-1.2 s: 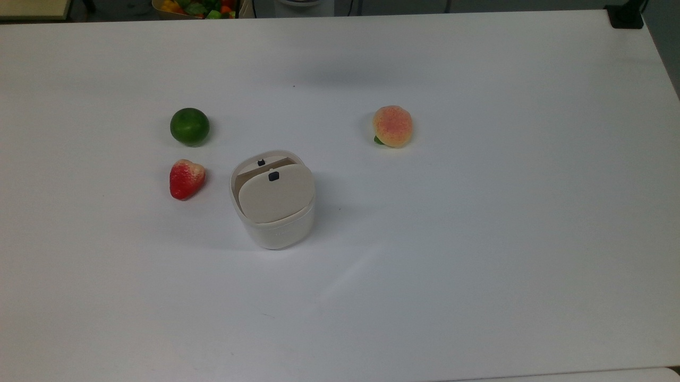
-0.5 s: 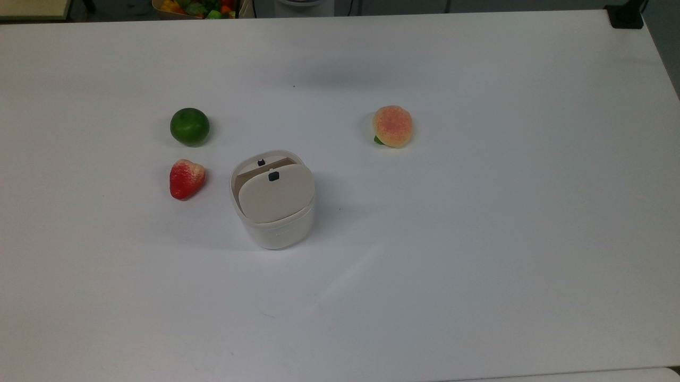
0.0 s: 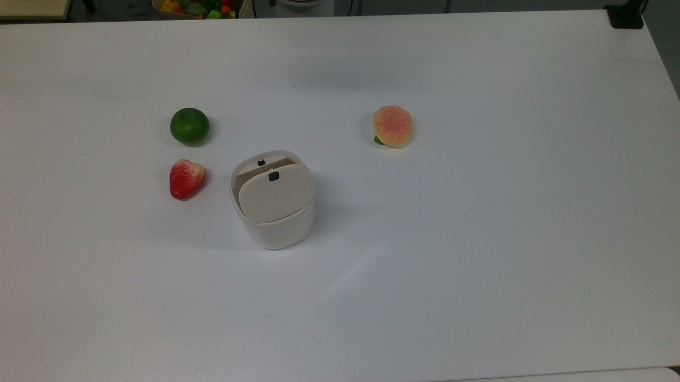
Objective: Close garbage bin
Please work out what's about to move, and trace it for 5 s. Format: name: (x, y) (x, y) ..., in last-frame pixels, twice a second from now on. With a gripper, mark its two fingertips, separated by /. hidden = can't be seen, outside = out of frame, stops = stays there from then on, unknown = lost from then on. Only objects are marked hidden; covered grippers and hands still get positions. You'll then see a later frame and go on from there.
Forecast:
gripper: (242, 1)/(272, 1) (259, 3)/(260, 3) (262, 46)/(262, 46) (260, 121)/(261, 121) (273, 180)/(274, 180) (287, 194)/(288, 194) (276, 195)/(276, 195) (270, 185)/(271, 185) (264, 176)/(265, 176) (259, 174)/(260, 175) (257, 171)/(258, 171)

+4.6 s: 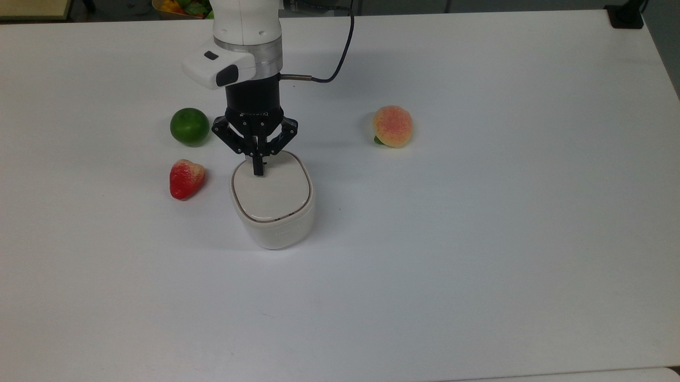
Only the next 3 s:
gripper: (260, 174)/(260, 174) (257, 171)/(258, 171) (258, 172)/(258, 172) (256, 170)/(256, 170) (248, 135)/(252, 135) (230, 64)/(285, 69) (240, 18)/(300, 23)

